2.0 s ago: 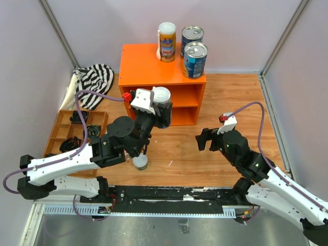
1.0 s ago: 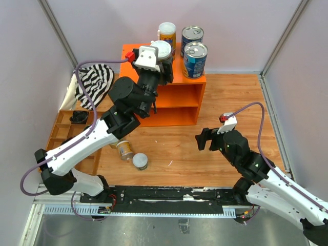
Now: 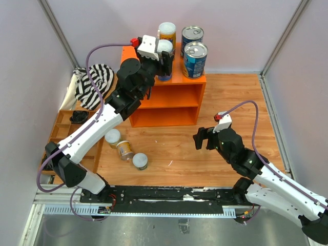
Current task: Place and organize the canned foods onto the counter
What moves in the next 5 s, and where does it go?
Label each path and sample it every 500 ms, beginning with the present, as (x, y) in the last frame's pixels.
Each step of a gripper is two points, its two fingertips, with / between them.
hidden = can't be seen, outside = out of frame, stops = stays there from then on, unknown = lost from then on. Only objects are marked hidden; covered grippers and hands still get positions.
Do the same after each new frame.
robot's left gripper: (158, 50)/(173, 54) (159, 48)/(173, 52) (160, 48)/(174, 52) (159, 48)/(175, 53) (158, 47)/(177, 53) (153, 44)/(175, 50) (121, 60)/(144, 60) (125, 114)/(144, 111) (131, 131)/(148, 128) (132, 147)/(150, 146) (135, 155)/(153, 154)
robot's right gripper: (194, 136)/(212, 132) (194, 136)/(212, 132) (193, 136)/(211, 132) (193, 136)/(211, 132) (193, 136)/(211, 132) (193, 136)/(211, 132) (193, 136)/(211, 132) (189, 140)/(206, 136) (179, 151)/(195, 144) (184, 156)/(200, 149) (187, 158)/(202, 152)

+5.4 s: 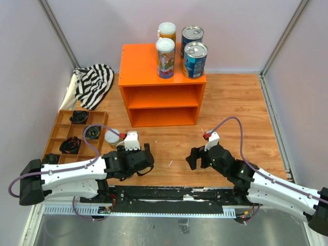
small green can with white lid: hidden (140, 161) (140, 161) (140, 161) (135, 161) (140, 160) (147, 156) stops
robot's left gripper: (131, 158)/(149, 156) (133, 162)/(150, 161) (133, 162)/(150, 161) (131, 162)/(148, 161) (126, 157)/(143, 160) (132, 160)/(149, 160) (141, 158)/(158, 159) (142, 158)/(159, 160) (142, 151)/(157, 153) (145, 149)/(159, 152) (146, 149)/(159, 151)

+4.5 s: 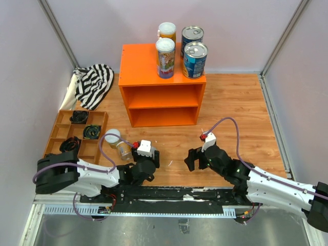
small green can with white lid: (149, 155) (149, 155) (153, 149) (155, 129) hidden hidden (140, 66) (139, 61) (141, 52) (142, 50) (142, 50)
robot's left gripper: (145, 149)/(159, 152) (146, 149)/(159, 151) (149, 143)/(162, 146) (150, 125)/(166, 127) (148, 98)/(166, 100) (135, 77)/(153, 76) (131, 61)/(148, 59) (131, 55)/(147, 53) (133, 47)/(148, 45) (134, 46)/(150, 44) (134, 45)/(153, 43)

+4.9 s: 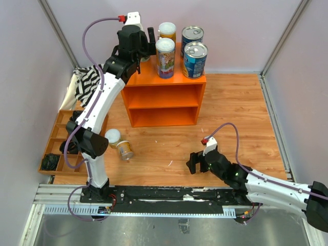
robot's left gripper: (134, 45)/(153, 43) (127, 40)/(146, 36) (103, 53)/(123, 43) (100, 100)/(117, 90) (111, 130)/(126, 121) (117, 149)/(132, 140) (116, 155)/(131, 146) (115, 154)/(131, 145) (118, 151)/(133, 143) (121, 152)/(132, 147) (121, 150)/(133, 145)

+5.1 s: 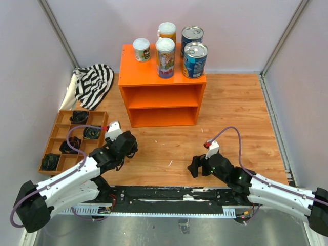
small yellow can with white lid: hidden hidden (160, 153) (164, 155) (166, 151) (154, 135) (139, 114) (133, 87) (143, 81) (144, 75) (144, 72)
robot's left gripper: (122, 147)/(134, 143) (131, 142)/(144, 142) (151, 145)/(162, 151) (160, 149)/(171, 157) (165, 150)/(177, 159) (150, 129)/(165, 135) (131, 108)/(149, 110) (129, 81)/(146, 84) (137, 76)/(153, 79) (142, 70)/(157, 73) (139, 67)/(153, 69)
robot's right gripper: (188, 167)/(203, 161) (187, 166)/(201, 159) (185, 161)/(198, 154) (181, 158)/(193, 151) (178, 158)/(188, 150) stops

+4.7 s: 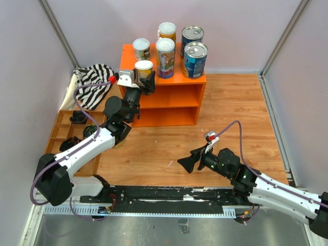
small yellow can with white lid: (145, 72) (144, 71) (143, 70) (143, 71) (142, 70) (142, 68) stops
robot's left gripper: (140, 68)/(154, 71) (139, 66)/(154, 69) (139, 66)/(153, 68) (137, 67)/(155, 69) (136, 68)/(151, 69) (139, 63)/(154, 65) (135, 62)/(151, 64) (135, 63)/(154, 65) (129, 63)/(149, 65) (115, 74)/(135, 73) (109, 124)/(123, 117)

